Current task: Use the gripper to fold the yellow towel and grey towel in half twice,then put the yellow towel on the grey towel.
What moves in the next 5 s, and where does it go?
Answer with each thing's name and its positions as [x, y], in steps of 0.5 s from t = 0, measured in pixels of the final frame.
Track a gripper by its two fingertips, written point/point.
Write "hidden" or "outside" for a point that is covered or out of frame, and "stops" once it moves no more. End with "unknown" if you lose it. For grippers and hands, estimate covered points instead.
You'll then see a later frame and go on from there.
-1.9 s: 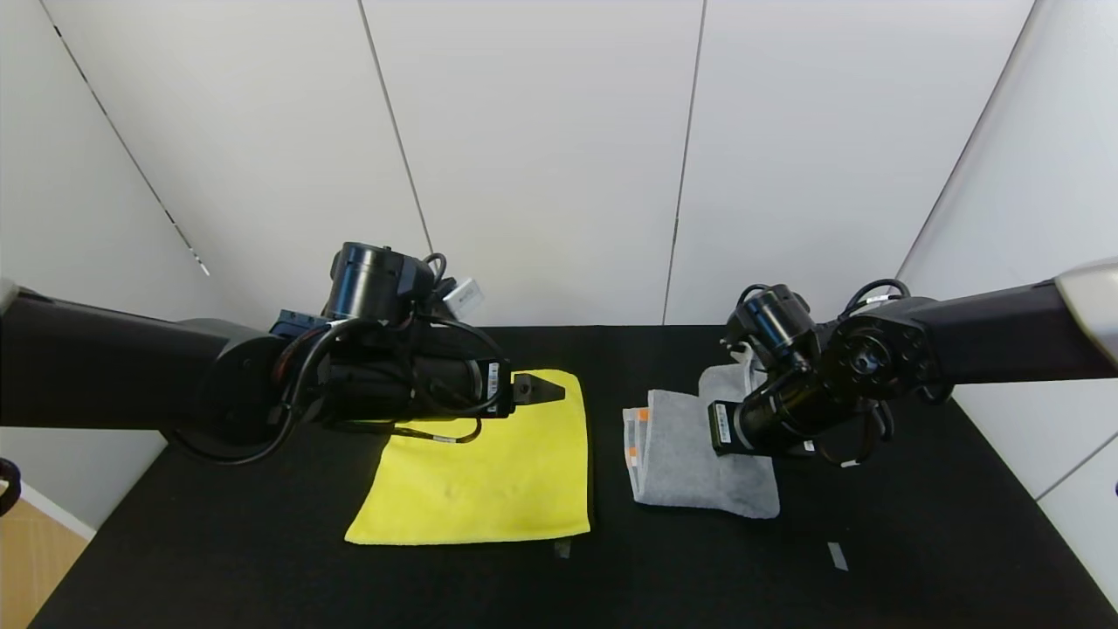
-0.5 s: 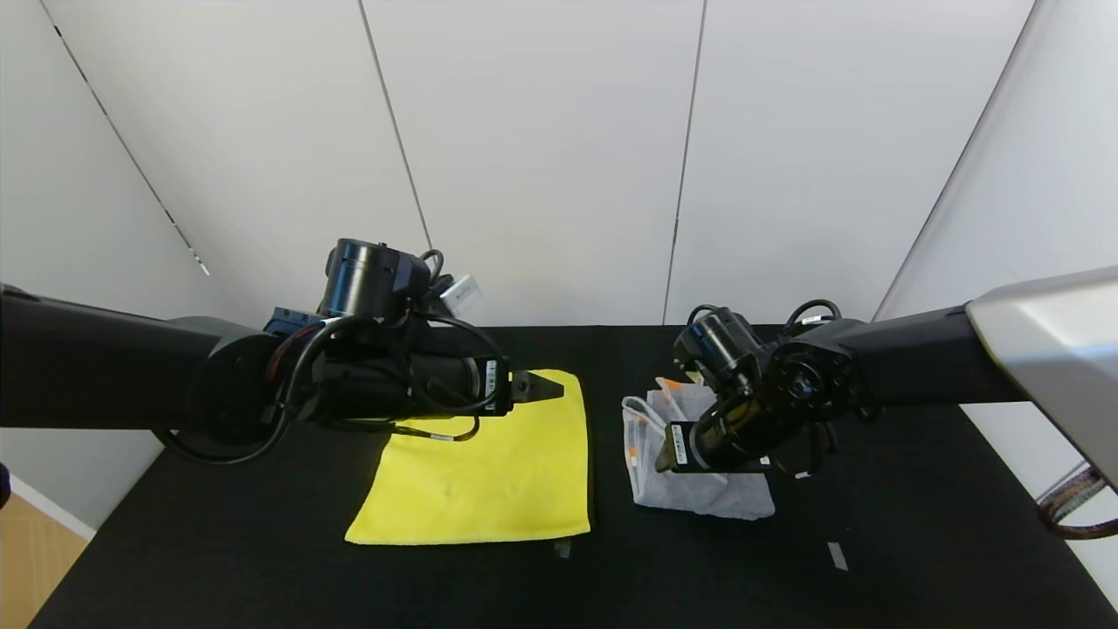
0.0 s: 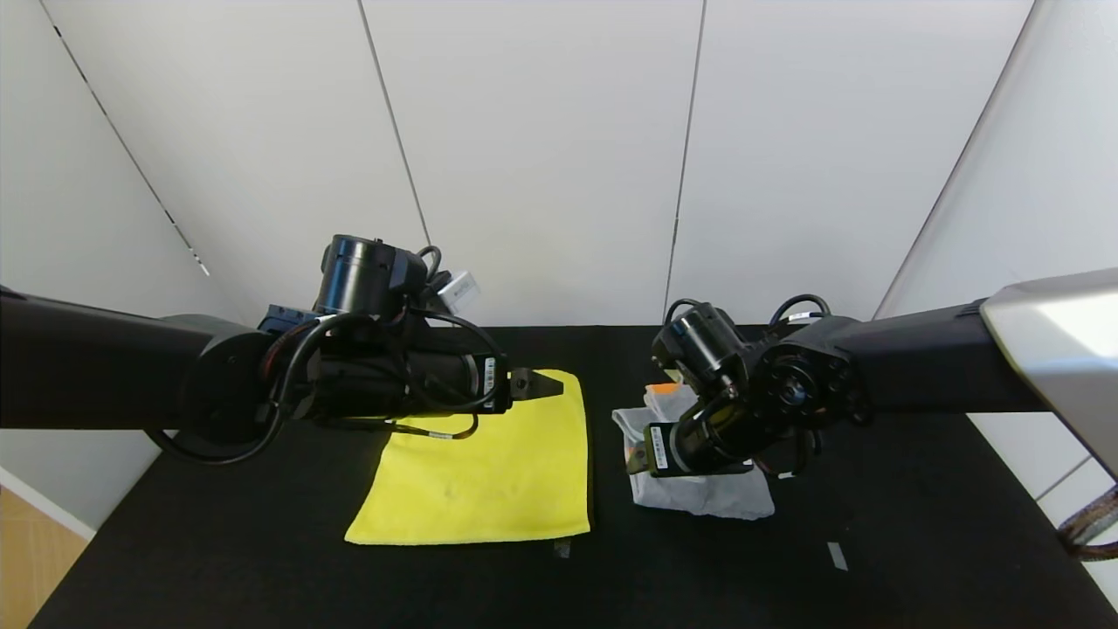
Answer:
robot's left gripper: [490, 391]/[557, 389] [489, 388]/[556, 386] [487, 386]/[554, 383] [483, 381]/[550, 378] [471, 371]/[538, 366] [445, 355]/[512, 346] [379, 372]/[446, 369] [342, 426]/[412, 422] [298, 488]/[371, 482] [306, 515]/[373, 510] [321, 525]/[384, 522]
robot's right gripper: [637, 469]/[701, 467] [604, 503]/[675, 494] [593, 523]/[666, 512] [591, 513]/[666, 502] [582, 490]/[661, 479] [551, 477]/[629, 466] [529, 484]/[605, 473] [534, 495]/[609, 483] [534, 504]/[608, 491] stops

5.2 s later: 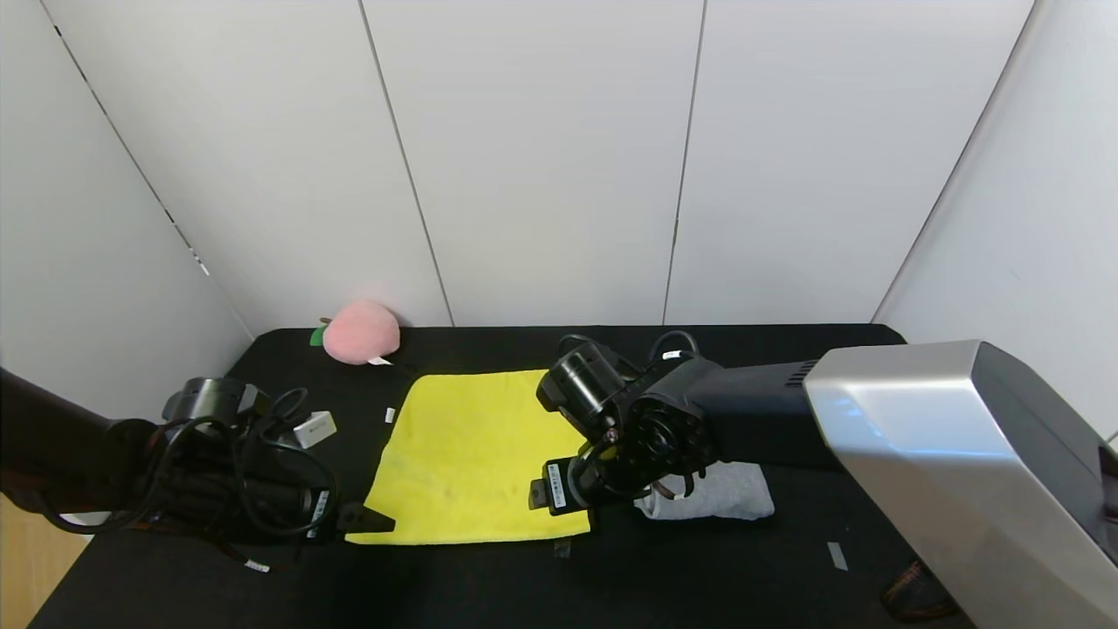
robot's left gripper: [326, 528]/[388, 528] [338, 530]/[397, 535] [352, 526]/[409, 531] [358, 527]/[406, 532] [380, 530]/[383, 530] stops
robot's right gripper: [538, 503]/[612, 490] [538, 503]/[612, 490] [539, 504]/[612, 491] [540, 505]/[614, 493] [540, 507]/[614, 494] [537, 510]/[611, 496] [538, 519]/[611, 504] [531, 517]/[603, 506] [524, 520]/[597, 510] [533, 523]/[585, 516] [557, 521]/[562, 521]

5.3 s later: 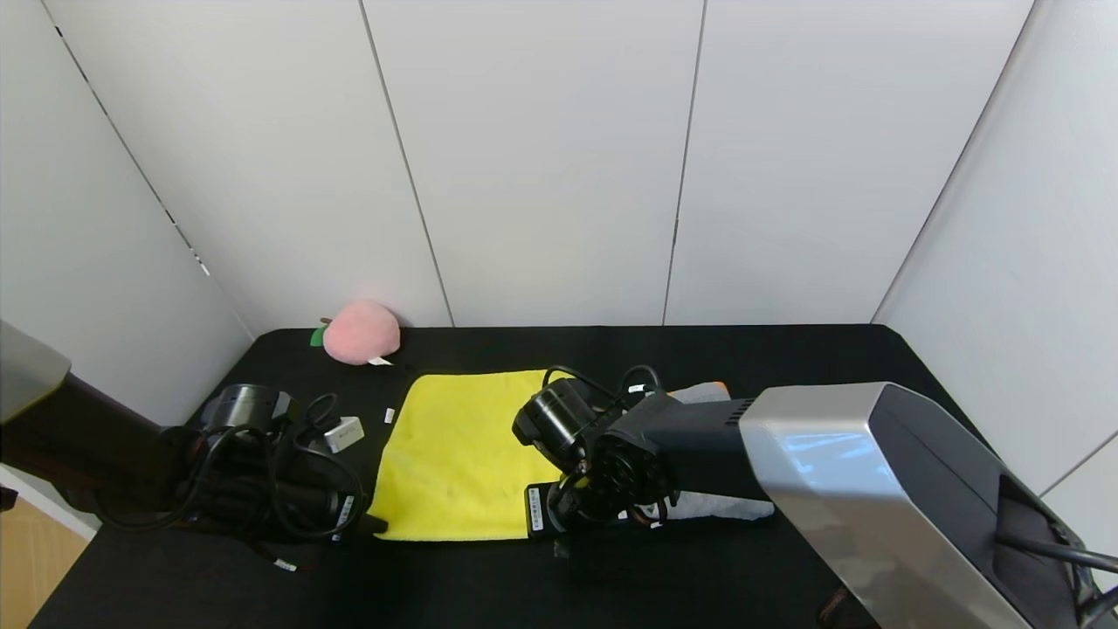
yellow towel: [484, 461] [482, 462] [476, 470] [473, 481] [470, 494] [472, 493] [479, 483] [485, 468] stops
robot's left gripper: [378, 529]/[381, 530] [371, 530]/[374, 531] [360, 531]/[363, 532] [351, 540]/[355, 541] [339, 540]/[343, 541] [338, 536]/[342, 537] [349, 519]/[353, 519] [374, 487]/[377, 488] [405, 454]/[409, 455] [415, 443]/[418, 444] [407, 439]/[421, 443]
robot's right gripper: [557, 522]/[563, 521] [562, 524]/[567, 524] [563, 533]/[569, 532] [561, 543]/[567, 542] [562, 558]/[569, 557] [561, 552]/[567, 551] [565, 525]/[571, 525] [566, 495]/[572, 495] [570, 487]/[576, 487] [569, 473]/[574, 473] [562, 462]/[591, 462]

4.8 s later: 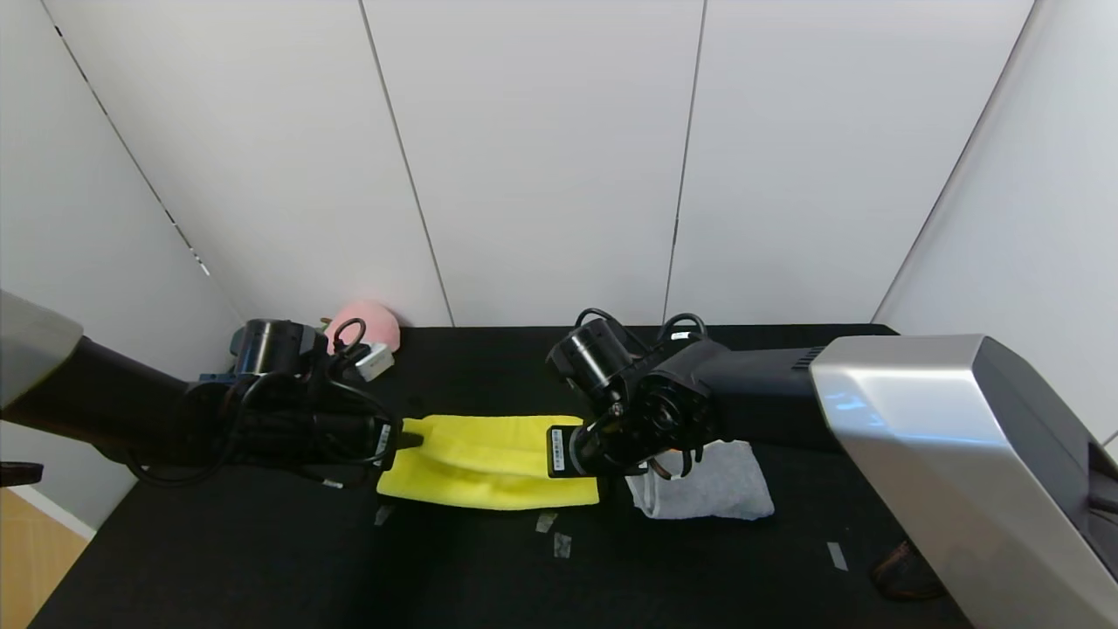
robot's left gripper: [414, 442]/[417, 442] [397, 434]/[429, 442] [384, 424]/[430, 435] [374, 410]/[426, 423] [367, 399]/[423, 413] stops
robot's right gripper: [570, 467]/[579, 467] [554, 453]/[600, 453] [552, 429]/[614, 432] [549, 426]/[619, 428] [535, 464]/[610, 460] [525, 465]/[597, 461] [516, 442]/[585, 441] [536, 428]/[600, 426] [540, 418]/[606, 415] [546, 433]/[616, 434] [546, 456]/[617, 457]

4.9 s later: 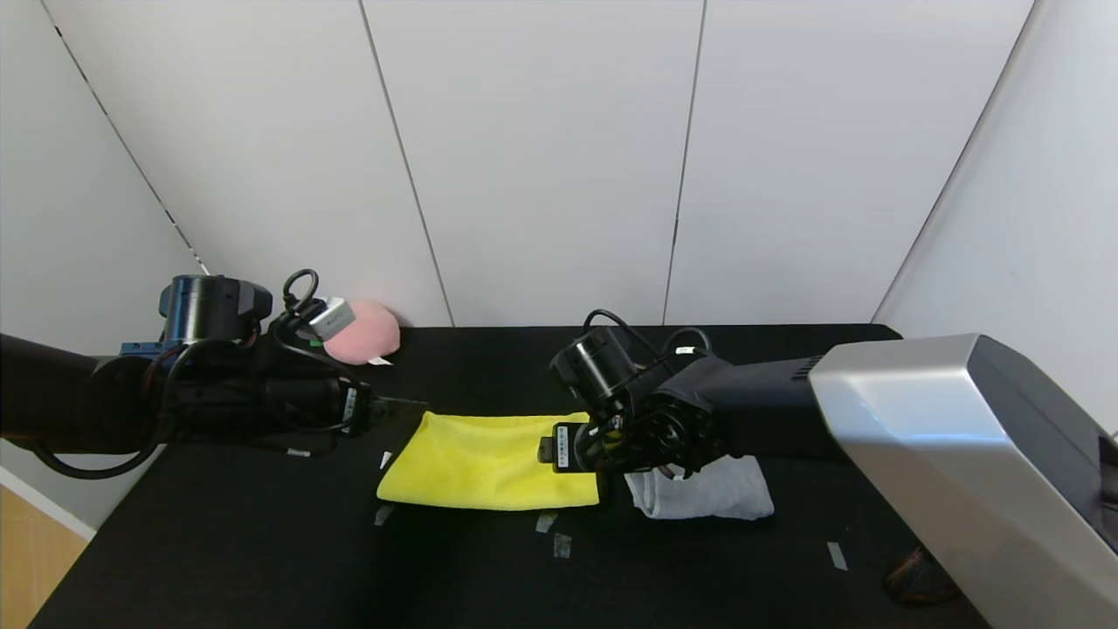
yellow towel: [493, 463] [493, 463] [493, 463] [493, 463] [493, 463] [493, 463] [494, 460] [514, 443] [525, 442] [536, 442] [540, 444]
robot's right gripper: [547, 454]/[618, 454] [543, 469]/[613, 470] [543, 474]/[613, 475] [544, 478]/[613, 479] [558, 481]/[600, 482] [576, 482]/[581, 482] [579, 475]/[584, 476] [593, 441]/[598, 441] [616, 426]/[621, 427] [639, 414]/[644, 415] [601, 415]/[606, 416]

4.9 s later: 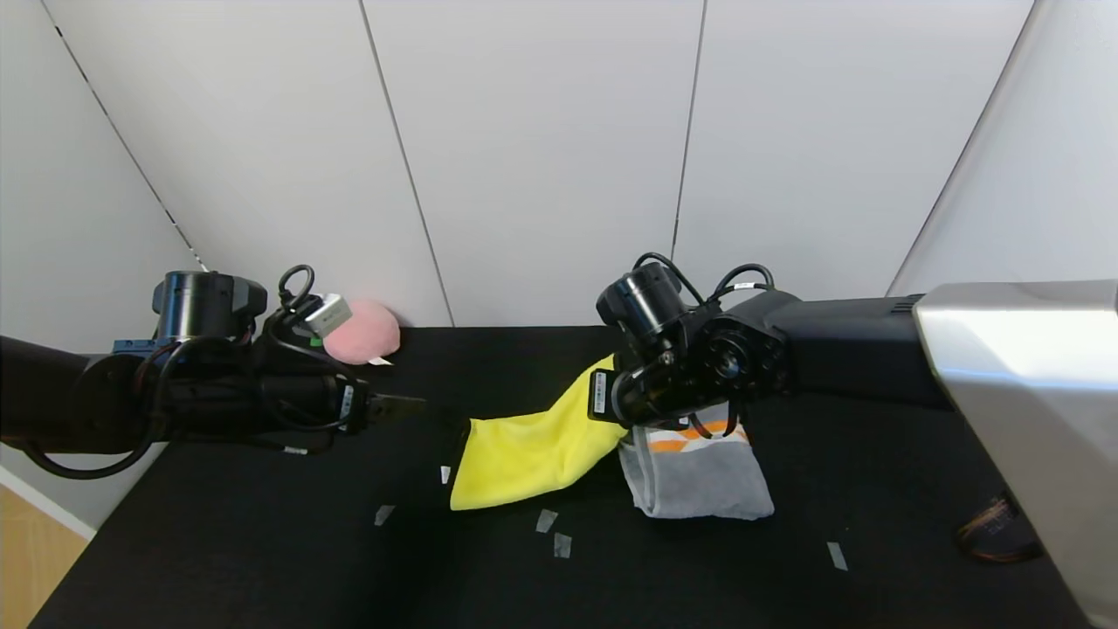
yellow towel: [543, 442] [530, 449] [519, 457] stops
robot's right gripper: [615, 414]/[620, 415] [564, 437]/[570, 437] [523, 463]/[529, 462] [506, 479]/[512, 477] [485, 478]/[491, 477] [479, 488]/[484, 486] [466, 498]/[495, 487] [436, 500]/[493, 477] [419, 486]/[490, 458] [458, 419]/[531, 401] [484, 413]/[553, 398]

